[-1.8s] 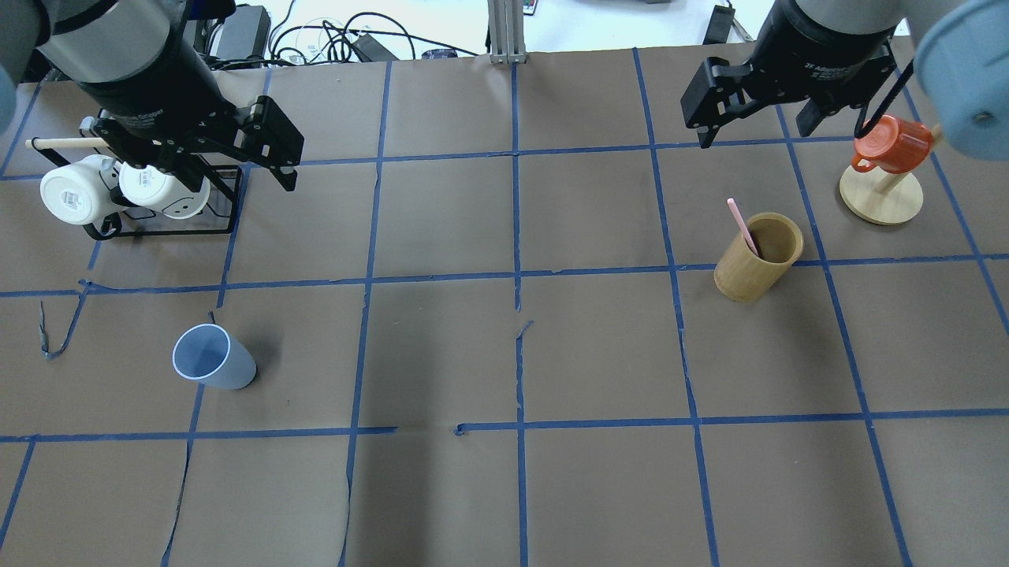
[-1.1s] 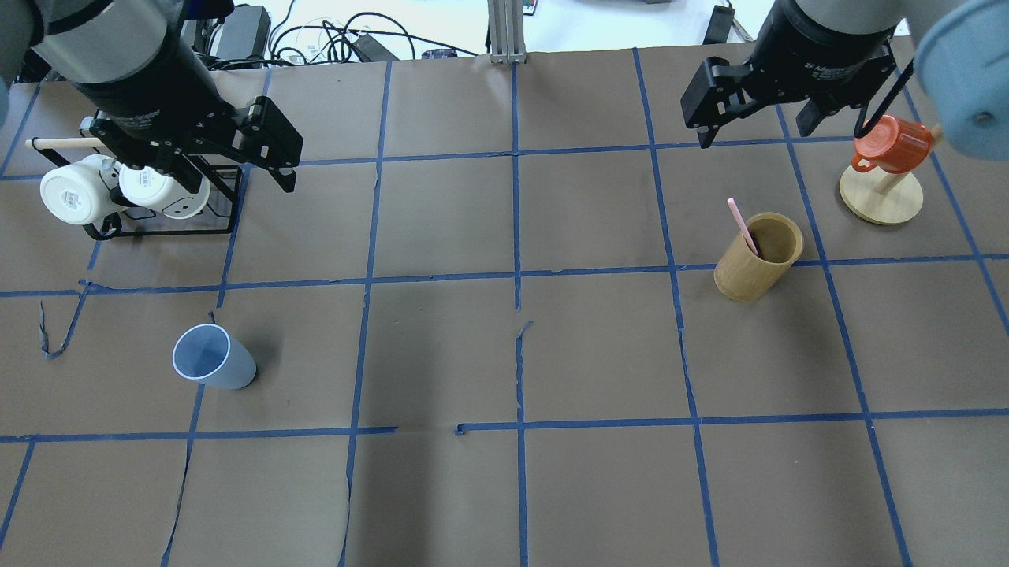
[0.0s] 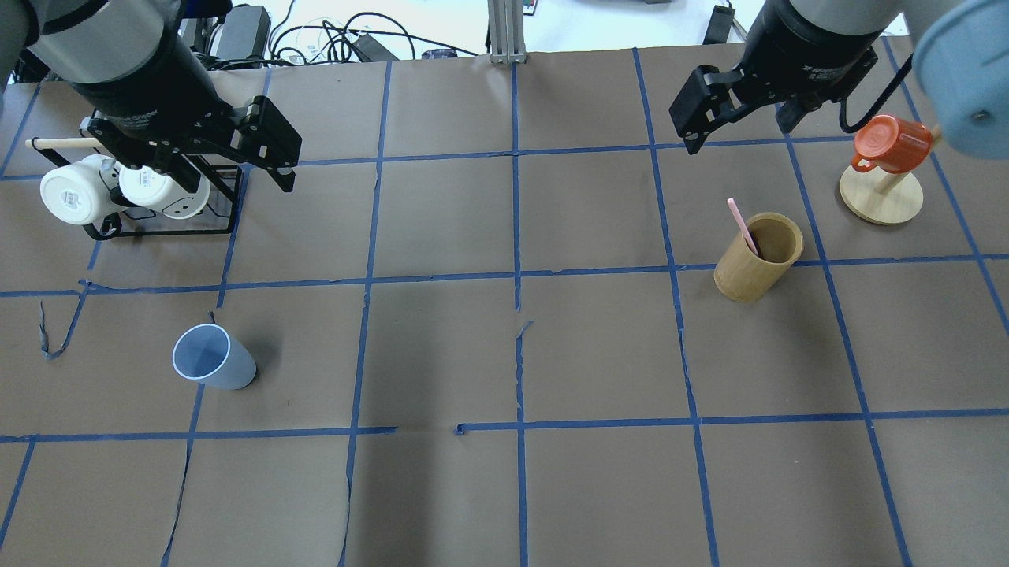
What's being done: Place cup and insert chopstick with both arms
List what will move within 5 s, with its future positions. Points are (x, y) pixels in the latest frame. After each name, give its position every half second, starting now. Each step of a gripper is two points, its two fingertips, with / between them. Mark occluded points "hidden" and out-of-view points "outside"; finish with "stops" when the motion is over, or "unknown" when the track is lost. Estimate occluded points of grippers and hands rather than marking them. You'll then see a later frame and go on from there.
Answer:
light blue cup: (213, 358) (213, 358) (213, 358) (213, 358) (213, 358) (213, 358) (213, 358) (210, 344) (218, 314) (284, 271) (388, 247)
robot's left gripper: (200, 186)/(287, 184) (200, 188)/(287, 186) (201, 192)/(288, 189) (224, 259)/(301, 258) (211, 333)/(278, 335) (192, 345)/(253, 350) (211, 353)/(253, 356) (232, 351)/(235, 351) (229, 307)/(232, 307) (295, 260)/(298, 259) (412, 221)/(415, 220)
robot's right gripper: (691, 148)/(773, 125) (696, 162)/(762, 129) (701, 182)/(734, 138) (709, 229)/(725, 181) (725, 244)/(728, 193) (724, 249)/(718, 197) (732, 244)/(724, 192) (736, 252)/(716, 201) (736, 244)/(718, 211) (735, 235)/(720, 208) (734, 227)/(725, 211)

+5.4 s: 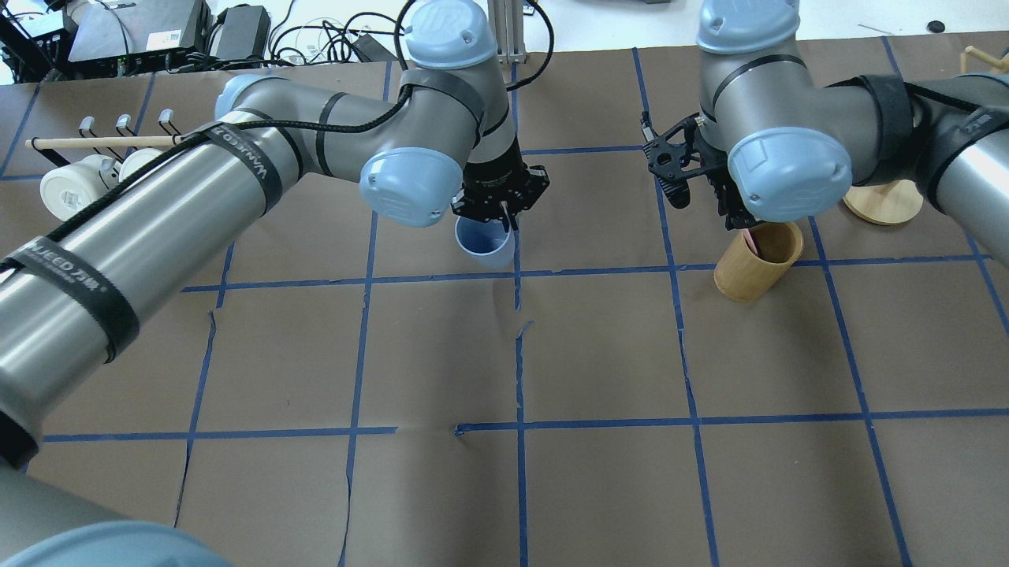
light blue cup: (484, 239) (511, 250) (519, 246) stops
pink chopstick: (749, 238) (750, 236) (752, 230) (729, 211) (706, 192) (663, 175) (575, 165) (524, 170) (517, 194) (524, 215) (527, 217)
robot's left gripper: (505, 224)/(508, 223) (531, 237)/(534, 236) (511, 215)/(547, 204) (427, 168)/(498, 151) (283, 184)/(367, 178) (225, 154)/(309, 150) (224, 147)/(307, 142) (221, 172)/(305, 167) (219, 189)/(306, 177) stops
robot's right gripper: (734, 225)/(727, 212) (735, 221)/(729, 212) (738, 208)/(735, 203) (745, 161)/(743, 155) (743, 121)/(743, 114) (655, 128)/(658, 123) (544, 113)/(550, 109) (512, 129)/(518, 126) (512, 151)/(517, 148) (518, 181)/(524, 177) (503, 158)/(537, 139)

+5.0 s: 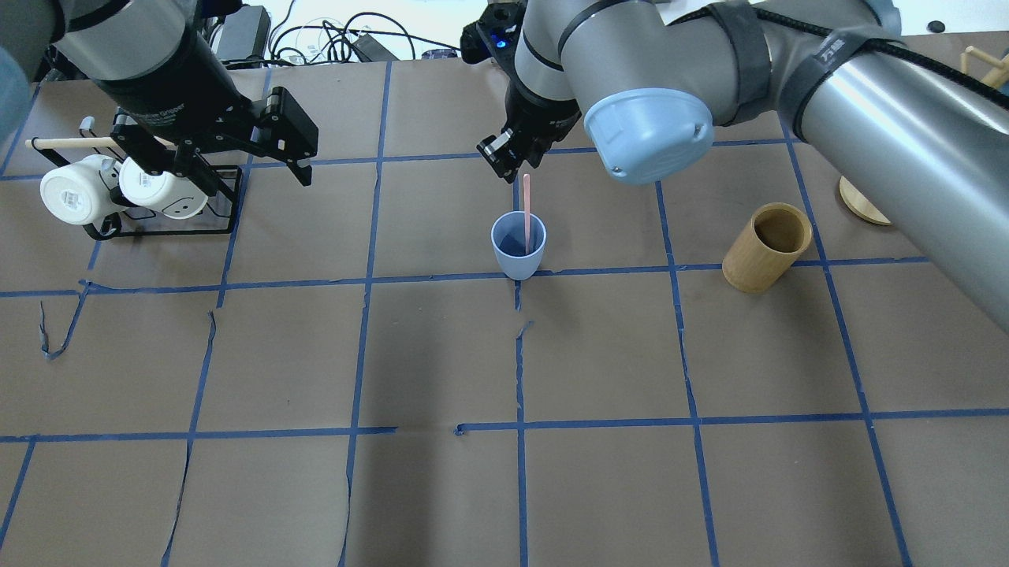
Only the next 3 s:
robot's right gripper: (503, 158)/(537, 139) (589, 122)/(643, 97) (690, 170)/(753, 142) (701, 177)/(776, 157) (699, 141)/(781, 128) (699, 134)/(786, 122) (701, 135)/(790, 122)

